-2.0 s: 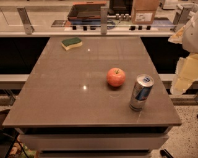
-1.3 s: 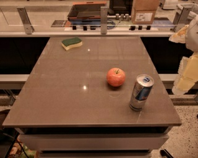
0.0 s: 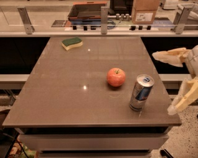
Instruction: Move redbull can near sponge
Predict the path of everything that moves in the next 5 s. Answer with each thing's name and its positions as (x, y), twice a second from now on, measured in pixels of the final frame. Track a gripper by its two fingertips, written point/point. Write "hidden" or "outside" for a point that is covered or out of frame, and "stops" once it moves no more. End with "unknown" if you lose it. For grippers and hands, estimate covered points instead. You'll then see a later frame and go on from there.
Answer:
blue and silver Red Bull can: (141, 93) (141, 93) (141, 93) (141, 93) (141, 93) (140, 91) (140, 90) (140, 86) (142, 75) (145, 56) (145, 36)
robot gripper: (153, 55)/(170, 112) (142, 57)/(156, 111) (136, 61)/(147, 109) (133, 66)/(140, 107) (129, 71)/(134, 106) (127, 76)/(129, 98) (126, 79)/(127, 94) (126, 77)/(128, 90) (128, 66)/(129, 79) (132, 47)/(132, 58) (134, 27)/(133, 35)

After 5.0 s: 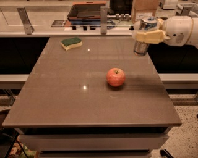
blue and silver Red Bull can: (145, 36) (135, 26) (125, 16) (114, 16) (105, 18) (100, 21) (97, 21) (93, 25) (88, 30) (85, 36) (84, 39)
robot gripper: (134, 27)/(133, 35) (126, 17)/(123, 24) (118, 7)/(113, 14) (107, 8)/(102, 13) (99, 9)/(95, 14) (93, 13)/(89, 18) (91, 13)/(87, 18) (87, 17)/(83, 22) (82, 23)/(79, 28) (80, 28)/(76, 34) (79, 32)/(75, 37)

